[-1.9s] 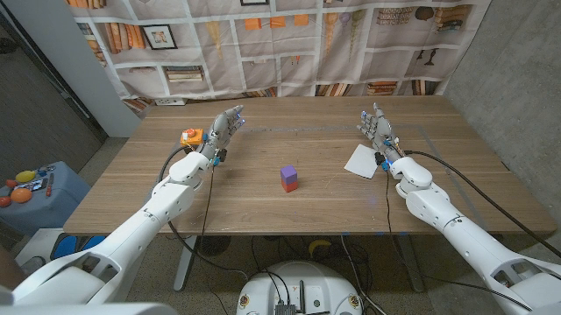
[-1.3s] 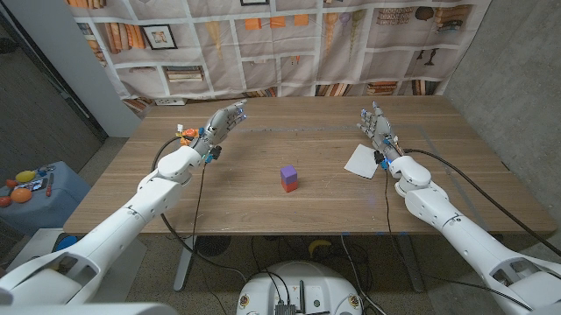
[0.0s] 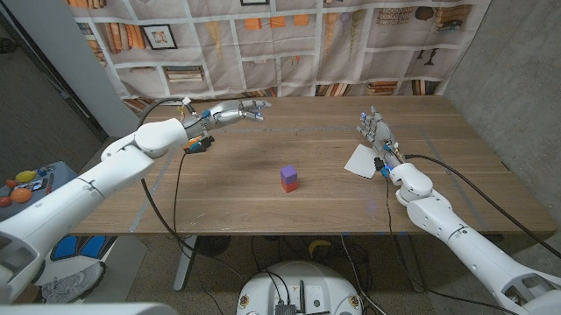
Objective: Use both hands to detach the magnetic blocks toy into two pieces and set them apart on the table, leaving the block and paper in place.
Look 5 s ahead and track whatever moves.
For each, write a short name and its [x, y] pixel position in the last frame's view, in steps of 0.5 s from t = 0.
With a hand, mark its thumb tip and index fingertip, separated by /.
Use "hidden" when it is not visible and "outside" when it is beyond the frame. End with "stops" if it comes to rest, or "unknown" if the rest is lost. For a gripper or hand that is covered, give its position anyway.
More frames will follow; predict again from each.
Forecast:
left hand: [263, 119]/[271, 105] [269, 130]/[280, 113] [270, 139]/[287, 121] [272, 146]/[294, 131] [274, 155]/[298, 140] [276, 163]/[301, 148] [278, 168]/[304, 153] [280, 171]/[305, 156] [279, 175]/[305, 160] [279, 178]/[304, 164] [279, 179]/[304, 166]
right hand: [373, 107]/[363, 114] [375, 108]/[365, 114] [376, 109]/[367, 115] [378, 110]/[368, 117] [380, 112]/[370, 118] [382, 113]/[373, 119] [383, 114]/[375, 120] [385, 114]/[376, 120] stops

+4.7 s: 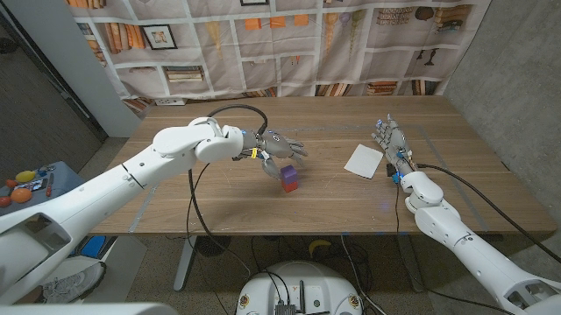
purple magnetic cube: [288, 174] [289, 174] [290, 173] [290, 173] [288, 171] [291, 164] [295, 154] [297, 146] [300, 140] [301, 134] [303, 129]
red magnetic cube: [289, 184] [289, 184] [290, 183] [290, 183] [289, 180] [292, 175] [297, 164] [301, 156] [305, 149] [308, 142] [311, 136]
left hand: [279, 179]/[304, 165] [280, 179]/[303, 167] [283, 180]/[300, 169] [284, 180]/[298, 168] [282, 178]/[296, 166] [285, 171]/[298, 160] [289, 162]/[301, 149] [293, 154]/[303, 140] [297, 147]/[304, 132] [300, 142]/[304, 126] [303, 136]/[304, 121]
right hand: [388, 115]/[380, 121] [390, 114]/[381, 120] [391, 114]/[382, 120] [392, 114]/[382, 121] [393, 114]/[383, 120] [394, 113]/[384, 119] [394, 110]/[383, 117] [390, 107]/[380, 114] [384, 104]/[376, 110] [379, 102]/[371, 107] [373, 101]/[367, 106]

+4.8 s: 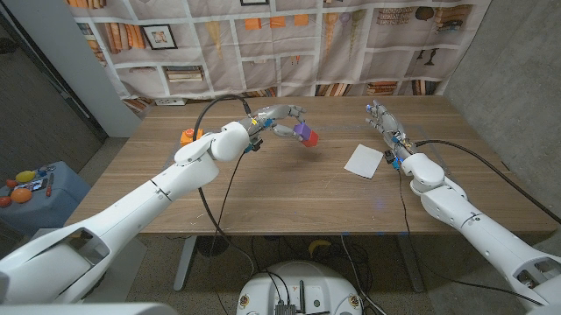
purple magnetic cube: [302, 130] [304, 127] [306, 121] [308, 118] [310, 116] [311, 115] [312, 114] [313, 114] [316, 117] stops
red magnetic cube: [309, 138] [313, 132] [317, 125] [319, 121] [322, 117] [324, 115] [325, 113] [326, 113] [330, 116] stops
left hand: [302, 138]/[303, 123] [305, 133]/[304, 118] [308, 128]/[305, 113] [311, 124]/[306, 110] [312, 122]/[307, 108] [313, 119]/[308, 108] [314, 117]/[310, 107] [315, 116]/[310, 107] [317, 120]/[313, 110] stops
right hand: [375, 101]/[368, 107] [370, 101]/[366, 105] [367, 109]/[365, 107] [364, 113]/[362, 110] [356, 115]/[358, 108] [350, 117]/[351, 108] [344, 119]/[345, 108] [340, 120]/[339, 108] [337, 122]/[335, 108] [332, 123]/[331, 109] [330, 123]/[334, 110]

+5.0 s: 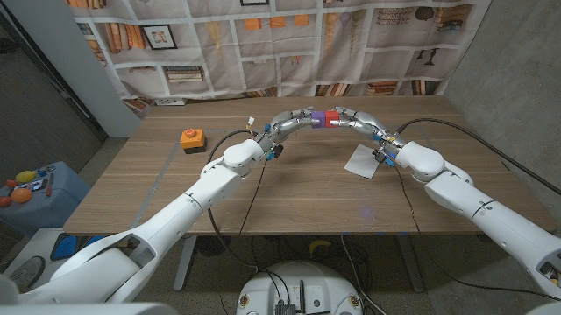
purple magnetic cube: [318, 119] [319, 119] [319, 119] [320, 119] [320, 120] [321, 120] [321, 120] [321, 121] [317, 121] [310, 122] [302, 125]
left hand: [319, 122]/[316, 112] [320, 121]/[316, 112] [321, 121]/[316, 112] [322, 121]/[317, 112] [322, 121]/[318, 113] [322, 122]/[318, 113] [322, 121]/[319, 113] [323, 121]/[318, 114] [318, 123]/[315, 115] [311, 123]/[309, 115] [302, 127]/[302, 118]

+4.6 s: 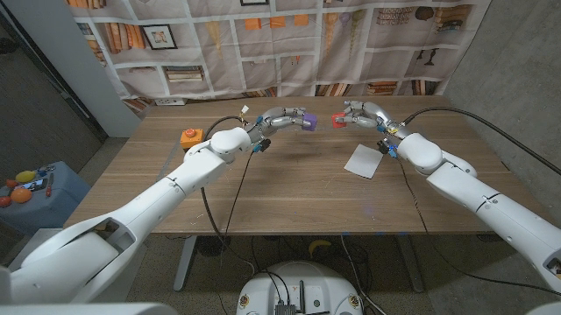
purple magnetic cube: [309, 122] [300, 126] [292, 130] [287, 133] [284, 136] [283, 140] [282, 146] [280, 151] [280, 153] stops
red magnetic cube: [338, 120] [336, 123] [333, 125] [330, 129] [328, 134] [327, 137] [328, 141] [328, 142] stops
left hand: [309, 123]/[308, 115] [300, 128]/[300, 119] [290, 132]/[293, 123] [286, 136]/[288, 126] [284, 140]/[285, 129] [285, 146]/[285, 133] [284, 152]/[283, 138] [282, 157]/[283, 143] [282, 159]/[282, 145] stops
right hand: [336, 120]/[341, 113] [333, 123]/[339, 116] [331, 127]/[336, 118] [328, 132]/[333, 122] [325, 136]/[330, 125] [324, 141]/[329, 129] [323, 144]/[328, 132] [323, 147]/[328, 134] stops

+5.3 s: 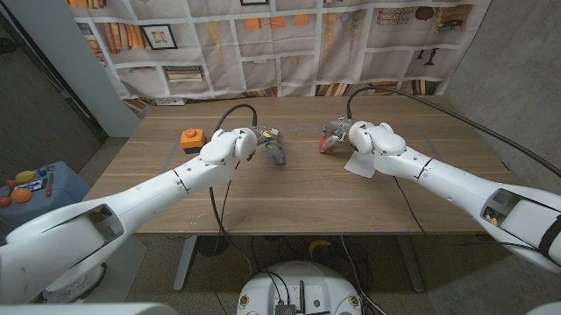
left hand: [280, 162]/[280, 148] [280, 162]/[279, 147] [280, 163]/[279, 146] [279, 160]/[278, 142] [277, 155]/[276, 137] [276, 149]/[274, 132] [273, 140]/[268, 125] [271, 131]/[261, 118] [264, 123]/[254, 113] [257, 117]/[248, 110] [250, 110]/[242, 106]
right hand: [322, 151]/[325, 137] [321, 153]/[323, 136] [318, 153]/[323, 135] [316, 150]/[322, 132] [314, 144]/[321, 127] [312, 138]/[320, 123] [316, 129]/[324, 118] [320, 119]/[329, 114] [330, 113]/[336, 112] [341, 108]/[344, 111] [352, 103]/[352, 109]

